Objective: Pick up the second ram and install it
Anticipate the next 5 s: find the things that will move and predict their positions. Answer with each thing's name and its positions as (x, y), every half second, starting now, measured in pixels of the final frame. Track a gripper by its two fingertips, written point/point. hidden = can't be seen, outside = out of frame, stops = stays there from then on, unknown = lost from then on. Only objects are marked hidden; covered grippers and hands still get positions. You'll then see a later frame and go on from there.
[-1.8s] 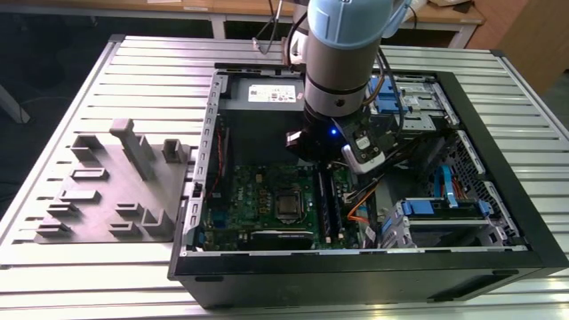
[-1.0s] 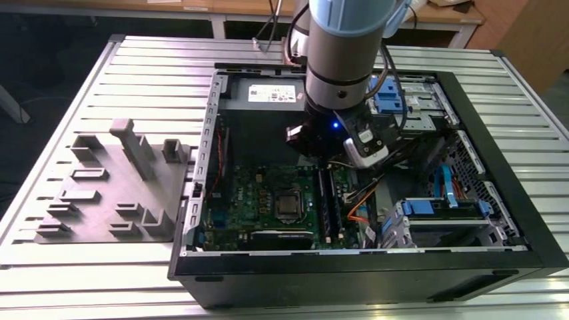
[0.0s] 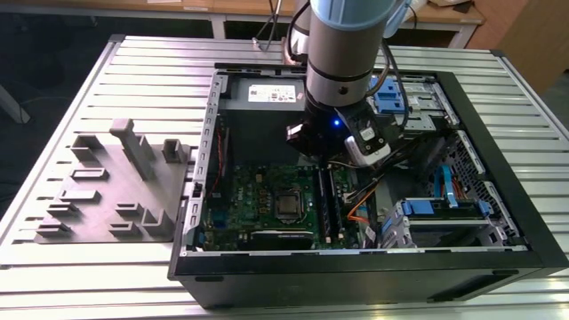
gripper: (326, 168)/(326, 168) (326, 172)/(326, 172) (327, 176)/(327, 176) (328, 180)/(328, 180) (328, 185)/(328, 185) (329, 189)/(329, 189) (330, 195)/(330, 195) (331, 201)/(331, 201) (332, 205)/(332, 205) (332, 209)/(332, 209) (332, 211)/(332, 211)

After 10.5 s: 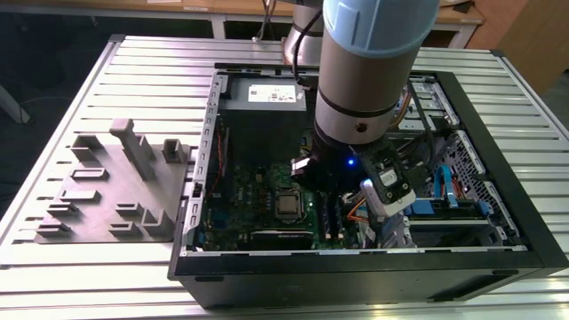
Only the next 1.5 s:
gripper: (335, 204)/(335, 204) (334, 198)/(334, 198) (333, 191)/(333, 191) (333, 188)/(333, 188)

